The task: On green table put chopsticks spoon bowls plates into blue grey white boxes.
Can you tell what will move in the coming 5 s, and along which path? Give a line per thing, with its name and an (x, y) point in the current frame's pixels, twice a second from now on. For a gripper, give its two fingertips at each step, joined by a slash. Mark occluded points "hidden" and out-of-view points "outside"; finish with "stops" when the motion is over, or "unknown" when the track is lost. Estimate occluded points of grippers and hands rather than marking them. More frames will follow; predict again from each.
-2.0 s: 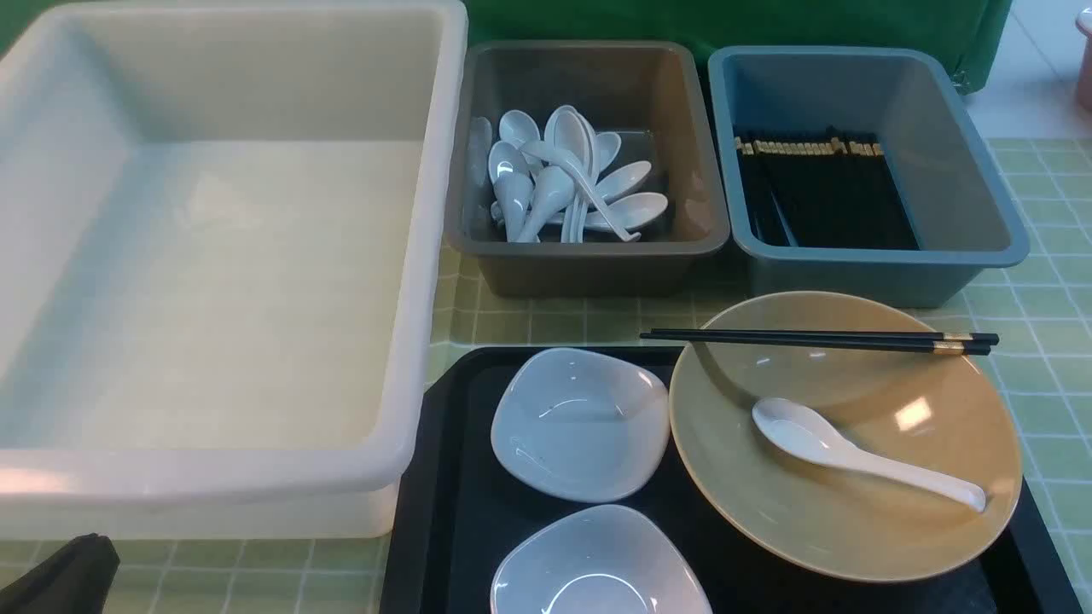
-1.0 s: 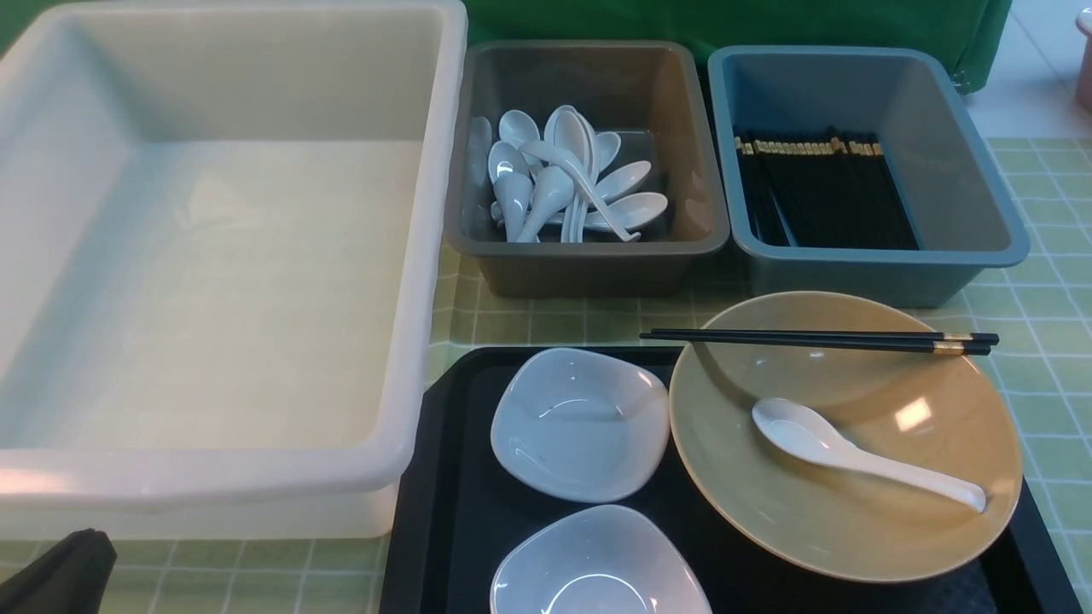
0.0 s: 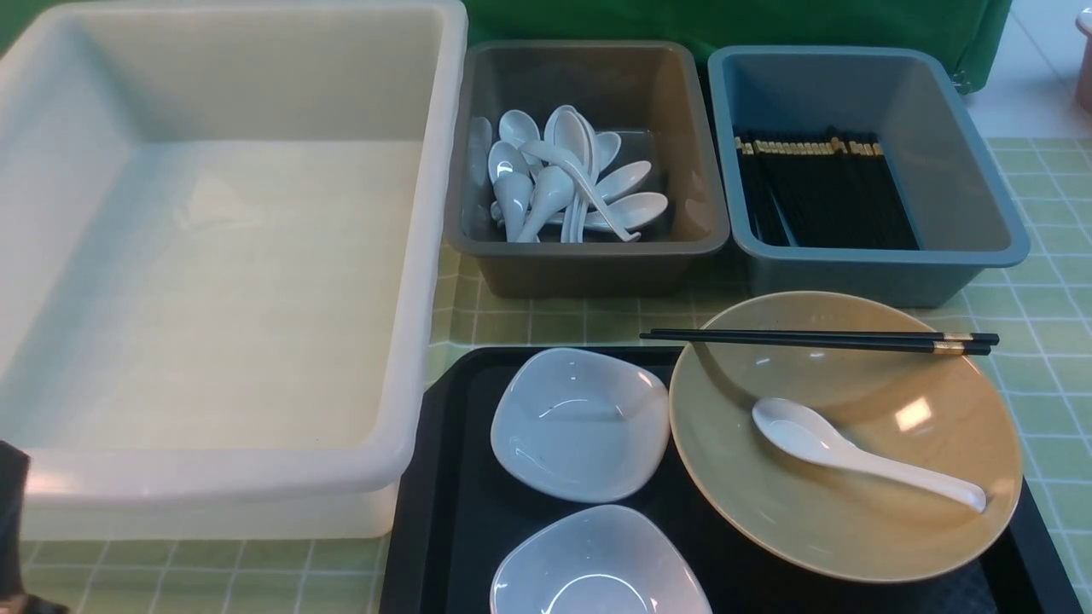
pair of black chopsticks: (822, 339) (822, 339) (822, 339) (822, 339) (822, 339) (822, 339) (822, 339) (826, 346) (852, 302) (899, 164) (857, 160)
robot's left gripper: (17, 459)/(18, 459) outside outside (77, 198)/(77, 198) (172, 283)/(172, 283) (363, 286)/(364, 286) (360, 276)/(360, 276) (362, 299)/(362, 299) (362, 302)/(362, 302) (363, 307)/(364, 307) (366, 319)/(366, 319)
robot's right gripper: outside outside outside (984, 249)/(1022, 236) (838, 290)/(867, 249) (815, 331)/(829, 283) (817, 338)/(821, 286) (806, 369)/(808, 321) (813, 369)/(813, 356) (829, 199)/(833, 186) (857, 72)/(874, 71)

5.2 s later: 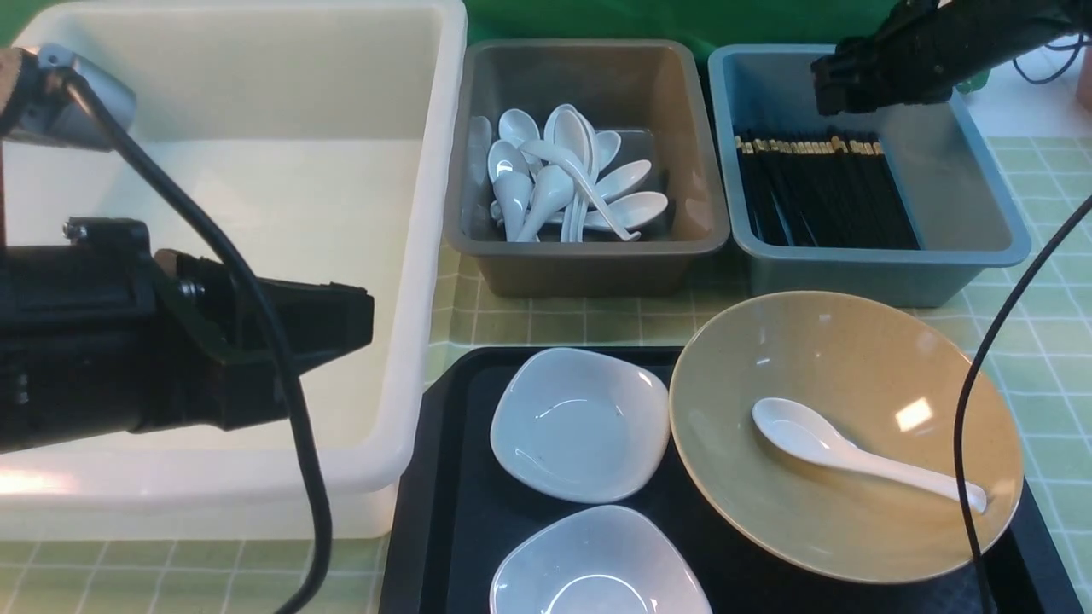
white soup spoon: (850, 450) (850, 450) (850, 450) (842, 449) (770, 301) (661, 116) (620, 183) (609, 179) stops
robot's left gripper: (367, 323)/(367, 323) (369, 329)/(369, 329) (362, 303)/(362, 303) (365, 316)/(365, 316) (366, 322)/(367, 322) (369, 332)/(369, 333) (371, 346)/(371, 346) (372, 325)/(373, 325) (383, 354)/(389, 357) (385, 362)/(390, 365) (385, 363)/(390, 367)
robot's right gripper: (839, 82)/(880, 81) (860, 24)/outside (860, 346)/(891, 281) (866, 498)/(888, 440) (850, 366)/(858, 351) (622, 37)/(639, 34) (596, 107)/(660, 106) (768, 40)/(833, 16) (986, 346)/(1065, 353) (944, 390)/(995, 403) (957, 401)/(962, 402)

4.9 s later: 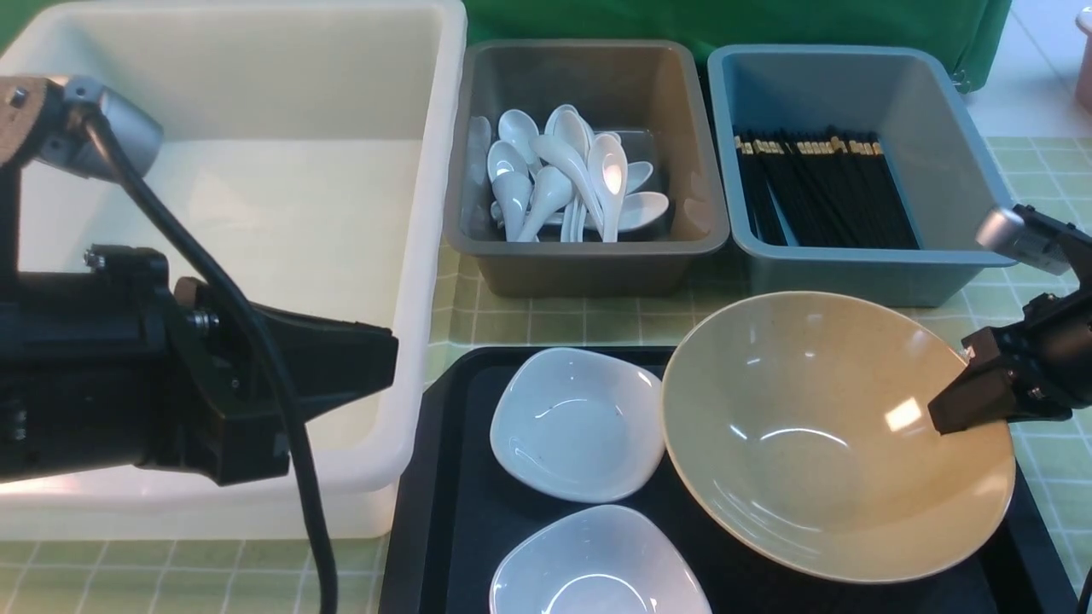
large tan bowl: (838, 437) (842, 434) (837, 439) (833, 442) (833, 442) (833, 442) (790, 327) (648, 138) (192, 148) (240, 312) (239, 312)
robot's left gripper: (385, 363)/(390, 367) (389, 358)/(395, 361) (439, 314)/(476, 328) (508, 250)/(577, 286) (623, 288)/(696, 328) (680, 349)/(744, 367) (713, 389)/(717, 391) outside (60, 171)/(62, 169) (139, 354)/(141, 353) (131, 361)/(149, 342)
robot's right gripper: (958, 408)/(963, 410) (970, 373)/(975, 374) (940, 417)/(967, 419) (1007, 305)/outside (1056, 263)/outside (1030, 299)/outside (1034, 300)/outside (1035, 299)/outside (1035, 293)/outside (1035, 272)/outside (1035, 272)/outside

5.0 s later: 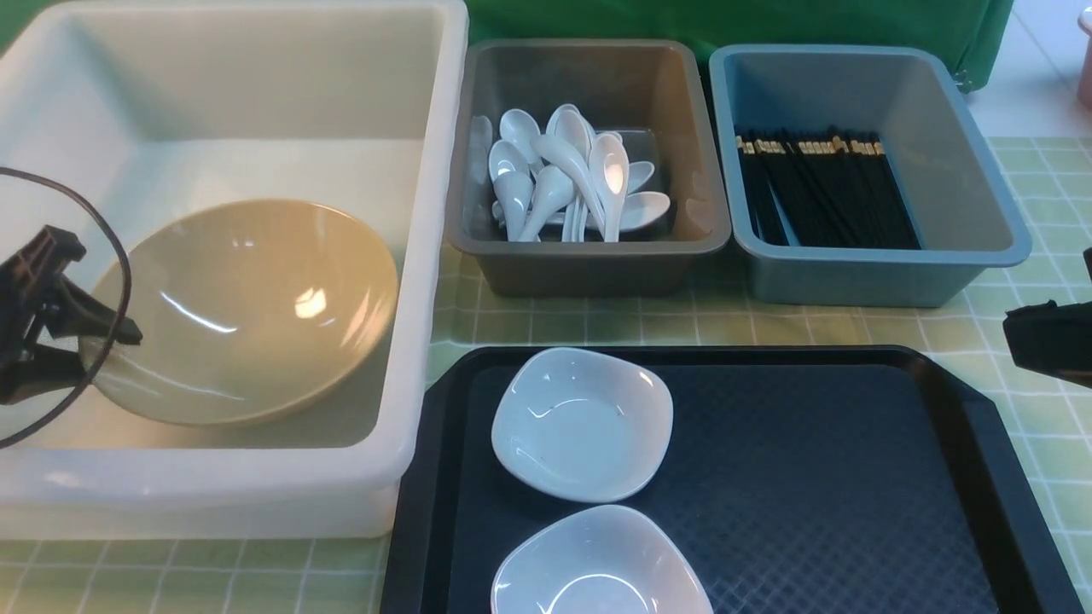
small white dish: (580, 425) (580, 425) (580, 425) (580, 425) (580, 425) (580, 425) (580, 425) (580, 425) (622, 429) (608, 325) (549, 144)
robot's left gripper: (127, 360)/(150, 336) outside/(59, 207) (415, 252)/(492, 258) (532, 316)/(598, 343) (529, 332)/(583, 372) (562, 266)/(614, 309) (548, 334)/(601, 370) (550, 369)/(602, 400) (584, 393)/(590, 396) (617, 310)/(618, 311) (549, 139)/(551, 139)
robot's right gripper: (1035, 272)/outside (1035, 273)/outside (1026, 285)/outside (991, 303)/(1064, 252) (976, 319)/(1045, 260) stops

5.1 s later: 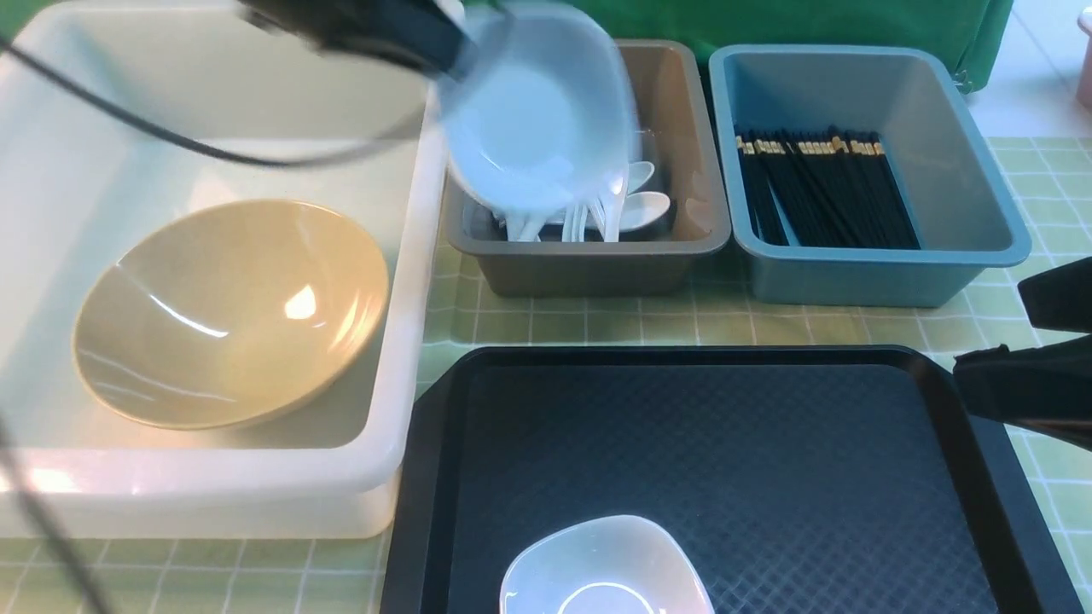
large tan bowl: (230, 314) (230, 314) (230, 314) (230, 314) (230, 314) (232, 313) (241, 308) (249, 304) stops
small white dish: (537, 107) (358, 164) (179, 220) (0, 276) (4, 299) (13, 318) (45, 321) (77, 324) (72, 351) (61, 359) (51, 396)
robot's left gripper: (475, 67)/(476, 67) (53, 63)/(55, 62) outside outside outside outside outside (88, 317)/(90, 315) (17, 343)/(20, 341) outside/(2, 342) outside
robot's right gripper: (976, 313)/(1046, 255) (976, 297)/(1047, 240) (970, 295)/(1041, 237) (900, 286)/(955, 217) (868, 259)/(916, 179) (867, 257)/(914, 177) (865, 277)/(909, 195) (865, 286)/(907, 202) (865, 301)/(905, 216) (865, 303)/(904, 217) (866, 320)/(902, 232)

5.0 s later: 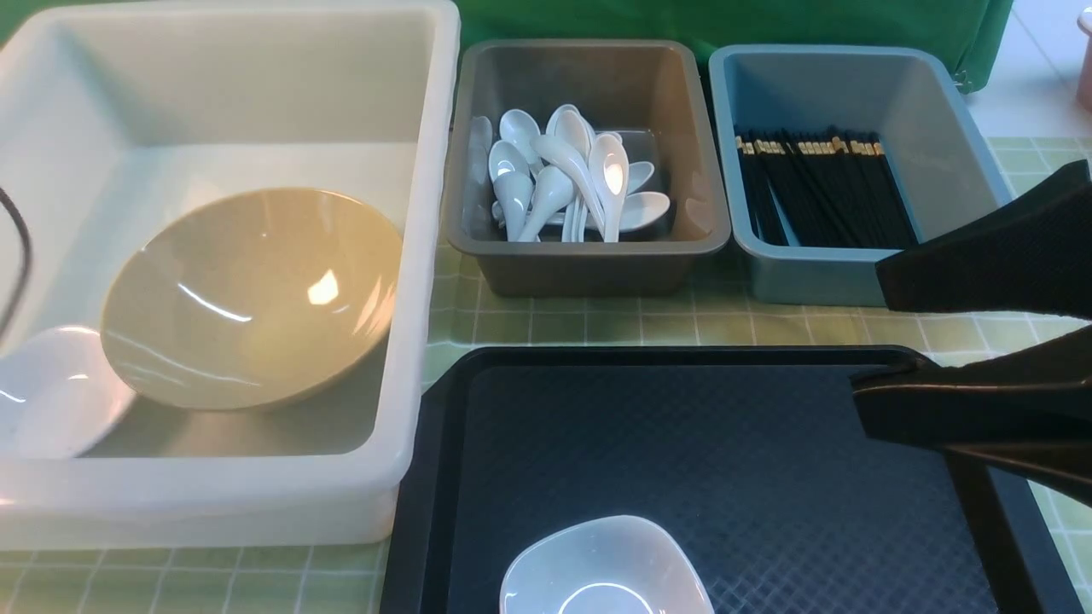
small white dish: (606, 592) (606, 592) (606, 592) (608, 587) (617, 560) (530, 490) (299, 354) (68, 218) (34, 281) (3, 319) (14, 331)
robot's left gripper: outside (271, 238)/(343, 274) (552, 457)/(586, 513) (595, 507)/(609, 584) (610, 571)/(617, 599) (568, 392)/(569, 394) (166, 158)/(168, 157) outside outside outside outside
robot's right gripper: (866, 320)/(902, 232) (876, 341)/(910, 253) (1008, 383)/(1050, 285) (1016, 453)/(1047, 344) (1017, 458)/(1047, 347) (999, 433)/(1013, 297) (784, 185)/(798, 88) (458, 227)/(516, 148) (504, 262)/(561, 190) stops

